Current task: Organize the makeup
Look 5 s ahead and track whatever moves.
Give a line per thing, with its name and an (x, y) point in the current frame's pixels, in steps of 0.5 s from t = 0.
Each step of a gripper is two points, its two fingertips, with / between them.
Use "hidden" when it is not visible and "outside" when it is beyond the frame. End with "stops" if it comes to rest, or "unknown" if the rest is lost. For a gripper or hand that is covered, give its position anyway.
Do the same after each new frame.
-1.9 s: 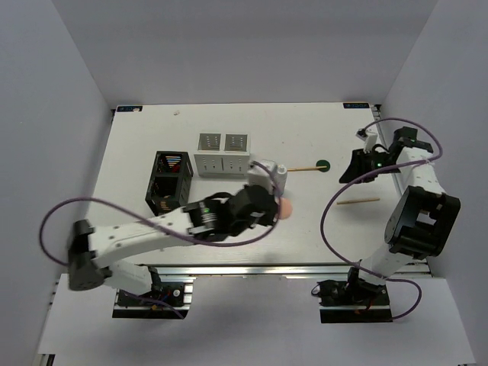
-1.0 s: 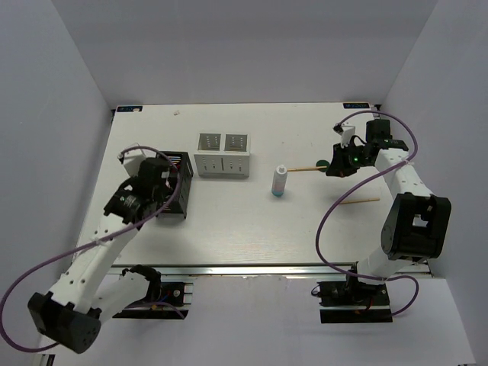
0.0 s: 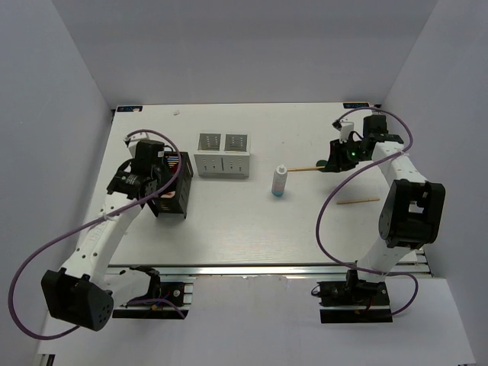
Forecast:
dark green round makeup puff: (323, 165) (323, 165) (321, 165) (314, 165) (312, 163) (300, 135) (207, 147) (162, 188) hidden hidden hidden
robot's left gripper: (158, 178)/(164, 175) (160, 172)/(166, 168) (159, 182)/(166, 178) (158, 187)/(165, 182) (158, 189)/(165, 184) (157, 189)/(164, 184) (146, 178)/(154, 173) (142, 184)/(150, 179) (145, 183)/(154, 179) (186, 169)/(202, 165) (257, 182)/(279, 189)
robot's right gripper: (325, 170)/(329, 168) (331, 165)/(334, 165) (326, 164)/(332, 164) (320, 165)/(322, 165) (319, 162)/(319, 162) (317, 130)/(317, 130) (204, 142)/(204, 142) (166, 180)/(166, 180) (164, 180)/(169, 171) (252, 111)/(265, 92) (333, 148)/(350, 140)

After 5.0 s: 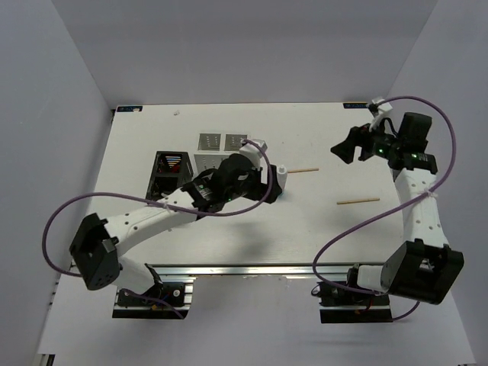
white bottle with teal base: (279, 181) hidden (274, 170) (260, 142) (213, 113) (207, 130) (208, 141) stops
robot's left gripper: (257, 182)/(279, 188) (269, 177)/(290, 187) (276, 169)/(289, 174) (276, 160)/(288, 165) (198, 100)/(212, 97) (189, 113)/(202, 111) (194, 128)/(206, 126) (193, 116)/(212, 112) (172, 133)/(187, 129) (170, 181)/(186, 174) (171, 183)/(186, 176)
robot's right gripper: (331, 148)/(347, 140) (342, 149)/(358, 141) (340, 151)/(357, 144) (340, 155)/(354, 149) (345, 163)/(345, 163) (345, 164)/(345, 164) (339, 171)/(345, 168) (305, 195)/(308, 180) (291, 167)/(292, 152) (287, 179)/(286, 165) (289, 175)/(288, 170)

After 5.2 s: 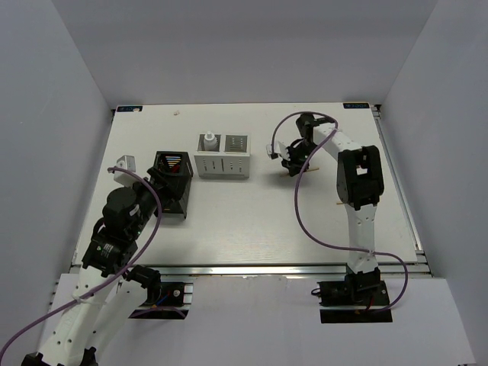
thin gold makeup pencil: (299, 172) (289, 161) (249, 111) (223, 123) (228, 145) (232, 143) stops
thin gold makeup pencil: (358, 201) (358, 201) (358, 201) (358, 201) hidden (358, 201) (358, 201) (358, 201) (358, 201) (358, 202) (337, 178)
robot's left gripper: (171, 183)/(186, 176) (170, 183)/(185, 176) (174, 180)/(188, 174) (172, 183)/(186, 176) (177, 183)/(190, 177) (198, 186)/(199, 186) (196, 185)/(204, 184) (193, 188)/(201, 186) stops
robot's right gripper: (291, 177)/(291, 174) (283, 166)/(283, 166) (241, 101)/(241, 101) (220, 108)/(220, 108) (226, 128)/(231, 121) (312, 145)/(317, 133) (368, 211)/(370, 194) (353, 207)/(351, 190) (345, 206)/(344, 193) (344, 205)/(344, 199) (334, 190)/(334, 190)

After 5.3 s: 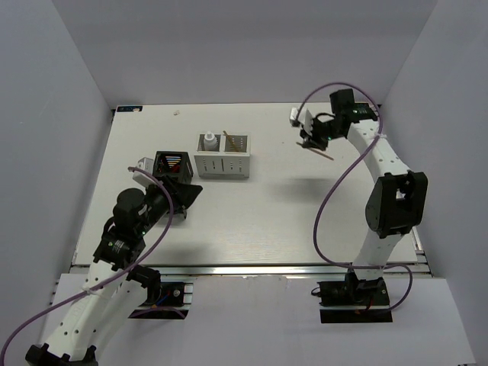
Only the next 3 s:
thin gold makeup pencil: (315, 151) (244, 113) (229, 127) (242, 144) stops
robot's left gripper: (192, 189)/(201, 186) (189, 185)/(197, 182) (187, 185)/(195, 182) (187, 185)/(195, 182) (183, 184)/(198, 179) (185, 181)/(200, 177) (184, 178)/(200, 176)
robot's right gripper: (302, 146)/(302, 146) (238, 99)/(238, 99) (226, 114)/(227, 113) (232, 122)/(240, 112) (276, 122)/(296, 109) (309, 141)/(335, 129) (312, 143)/(338, 132)

